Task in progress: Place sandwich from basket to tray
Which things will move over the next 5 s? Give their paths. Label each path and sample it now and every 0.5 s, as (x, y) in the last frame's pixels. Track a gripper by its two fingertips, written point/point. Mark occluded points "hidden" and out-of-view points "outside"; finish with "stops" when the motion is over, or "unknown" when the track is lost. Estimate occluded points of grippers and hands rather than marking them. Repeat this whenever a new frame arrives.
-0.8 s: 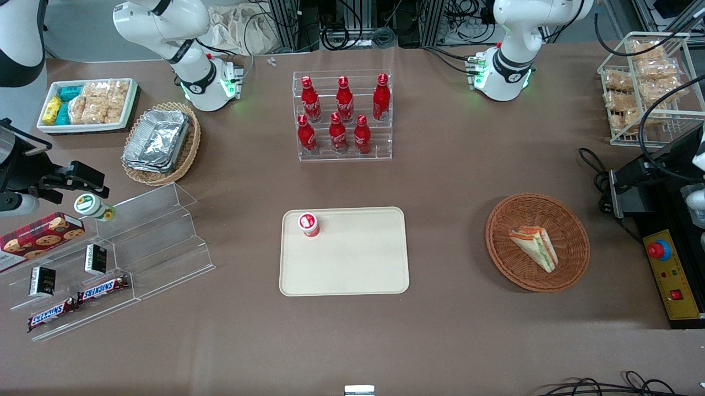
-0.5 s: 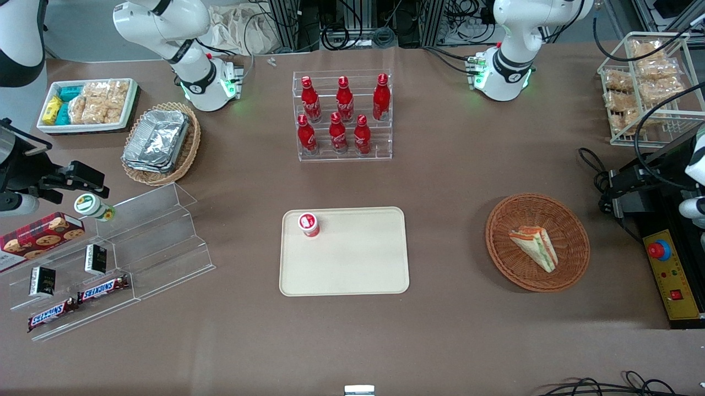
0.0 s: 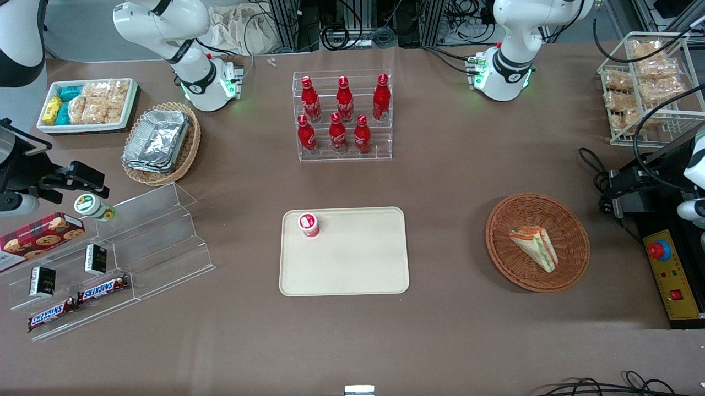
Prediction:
wrapped triangular sandwich: (535, 246) (535, 246) (535, 246) (535, 246) (535, 246) (535, 246) (535, 246) (546, 234) (544, 217) (503, 211) (450, 222)
gripper: (610, 196)/(655, 193) (590, 214)/(630, 210) (563, 235)/(593, 221) (543, 249)/(570, 233) (535, 249)/(559, 234) (530, 251)/(553, 236) (531, 251)/(545, 240) (545, 238)/(549, 234) (549, 216)/(554, 213) (504, 210)/(510, 208) (444, 213)/(451, 213)

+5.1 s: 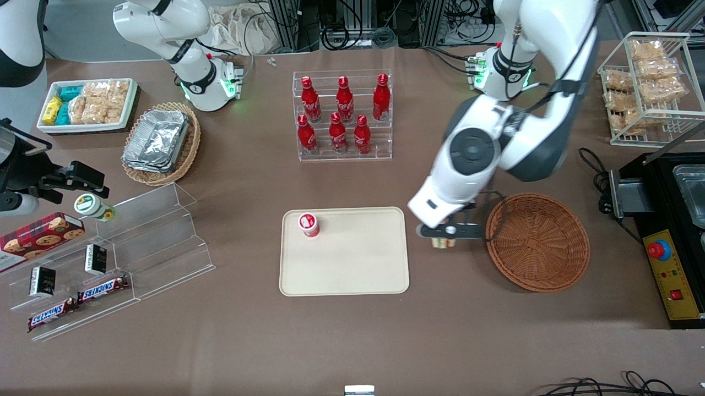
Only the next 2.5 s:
wrapped triangular sandwich: (443, 224) (402, 237) (393, 246) stops
gripper: (436, 213)/(442, 213) (395, 225)/(400, 225) (389, 238)/(394, 238) (386, 244)/(399, 244) (409, 219)/(441, 218) (480, 203)/(517, 203)

